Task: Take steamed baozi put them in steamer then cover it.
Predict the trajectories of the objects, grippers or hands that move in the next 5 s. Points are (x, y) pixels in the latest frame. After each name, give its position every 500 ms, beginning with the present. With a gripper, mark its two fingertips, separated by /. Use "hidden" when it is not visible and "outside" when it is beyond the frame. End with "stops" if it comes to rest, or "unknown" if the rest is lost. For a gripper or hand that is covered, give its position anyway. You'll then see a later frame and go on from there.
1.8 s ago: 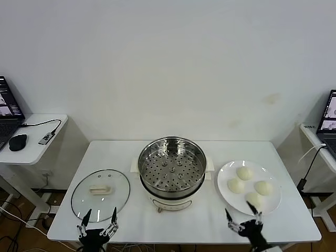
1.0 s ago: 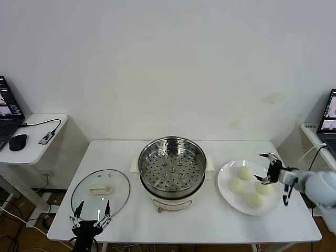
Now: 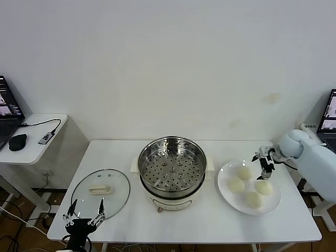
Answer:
white baozi: (245, 173) (245, 173) (245, 173) (244, 173) (245, 170) (241, 156) (219, 142) (185, 144) (170, 148) (169, 153) (169, 153)
robot's right gripper: (248, 163)/(253, 180) (244, 164)/(248, 180) (245, 166)/(250, 181) (244, 168)/(247, 180) (245, 166)/(248, 175) (239, 145)/(242, 155) (202, 127)/(206, 138) (169, 140)/(177, 148) (165, 148)/(174, 153) (163, 152)/(176, 156) (162, 142)/(180, 148)

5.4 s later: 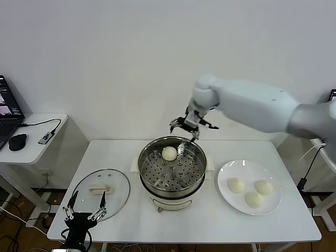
white baozi: (236, 185) (236, 185) (236, 185) (236, 185) (236, 185) (236, 184) (237, 177) (228, 154) (195, 144) (173, 150) (164, 158)
robot's left gripper: (79, 190)/(106, 191) (79, 188)/(106, 190) (77, 189)/(104, 190) (77, 190)/(103, 191) (78, 190)/(104, 191) (78, 190)/(104, 191) (78, 189)/(104, 190) (80, 185)/(106, 187) (78, 182)/(104, 183) stops
robot's right gripper: (183, 131)/(199, 144) (228, 140)/(238, 158) (239, 160)/(246, 178) (237, 172)/(243, 190) (235, 177)/(241, 195) (234, 178)/(238, 192) (237, 170)/(241, 183) (224, 139)/(228, 154) (184, 138)/(187, 152) (160, 152)/(162, 167) (154, 159)/(154, 173)

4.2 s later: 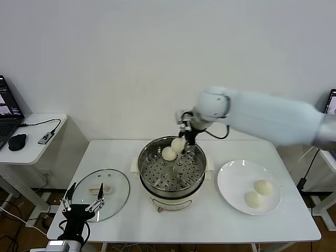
white baozi: (178, 145) (169, 153) (160, 161) (154, 166) stops
white baozi: (254, 200) (254, 200) (254, 200) (254, 200) (254, 200) (254, 200) (254, 200) (254, 200) (245, 180) (236, 161) (227, 142)
robot's left gripper: (76, 182)/(103, 182) (76, 181)/(103, 181) (77, 181)/(103, 181) (77, 181)/(104, 182) (79, 183)/(106, 185) (79, 186)/(106, 188) stops
robot's right gripper: (172, 144)/(174, 158) (156, 156)/(157, 170) (154, 158)/(155, 174) (175, 144)/(178, 163) (227, 153)/(234, 173) (254, 178)/(263, 198) (257, 189)/(266, 209) (252, 191)/(258, 209) (252, 189)/(257, 203) (248, 167)/(252, 181) (217, 134)/(222, 149)

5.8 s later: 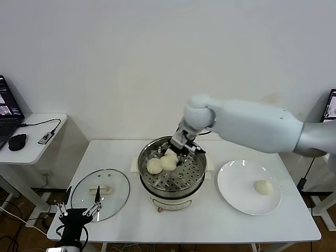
white baozi: (169, 162) (169, 176) (170, 181) stops
white baozi: (264, 187) (264, 187) (264, 187) (264, 187) (264, 187) (264, 187) (264, 187) (264, 187) (264, 187) (264, 183) (255, 163)
robot's left gripper: (72, 186)/(100, 185) (70, 186)/(98, 185) (70, 186)/(98, 185) (67, 184)/(95, 183) (69, 180)/(97, 180) (71, 181)/(99, 181) (70, 183)/(98, 183) (69, 183)/(97, 183) (70, 183)/(98, 183) (70, 181)/(99, 181) (71, 178)/(100, 178)
robot's right gripper: (160, 162)/(174, 171) (161, 176)/(177, 181) (161, 179)/(179, 184) (166, 160)/(186, 168) (213, 145)/(226, 163) (256, 161)/(264, 181) (271, 178)/(277, 197) (264, 179)/(269, 197) (263, 180)/(266, 194) (264, 178)/(267, 190) (257, 156)/(259, 169)

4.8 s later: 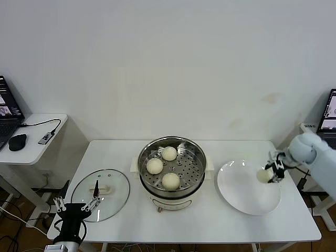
white baozi: (265, 175) (240, 145) (195, 144) (187, 157) (184, 163) stops
robot's left gripper: (70, 179)/(98, 180) (71, 176)/(99, 176) (69, 178)/(97, 178) (68, 179)/(96, 178) (68, 179)/(96, 178) (69, 179)/(97, 178) (69, 179)/(96, 179) (68, 183)/(95, 183) (68, 187)/(93, 192) (84, 186)/(96, 198) (92, 179)/(98, 192)
robot's right gripper: (264, 168)/(267, 180) (237, 138)/(238, 151) (195, 140)/(196, 153) (185, 153)/(186, 166) (186, 158)/(187, 171) (187, 151)/(188, 170) (189, 141)/(184, 161) (196, 134)/(182, 150) (249, 149)/(228, 154) (292, 176)/(268, 174) (309, 190)/(284, 186)

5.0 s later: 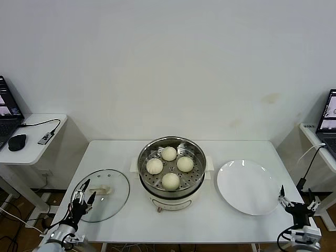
glass lid with cream handle: (100, 195) (100, 195) (100, 195) (100, 195) (98, 195) (83, 187) (89, 169) (125, 159) (155, 156) (168, 160) (171, 163)
robot's left gripper: (92, 179)/(98, 192) (96, 174)/(100, 187) (97, 170)/(102, 183) (100, 173)/(102, 181) (99, 177)/(100, 178) (84, 168)/(85, 169) (88, 147)/(89, 148) (125, 137)/(125, 138) (158, 132)/(158, 134) (171, 136)/(171, 138) (173, 141)/(173, 142)
robot's right gripper: (309, 190)/(284, 186) (314, 195)/(288, 190) (313, 197)/(288, 193) (311, 198)/(285, 194) (307, 197)/(282, 194) (298, 196)/(274, 194) (284, 195)/(260, 194) (272, 195)/(249, 195) (265, 196)/(243, 197) (263, 195)/(241, 197) (262, 196)/(240, 197)

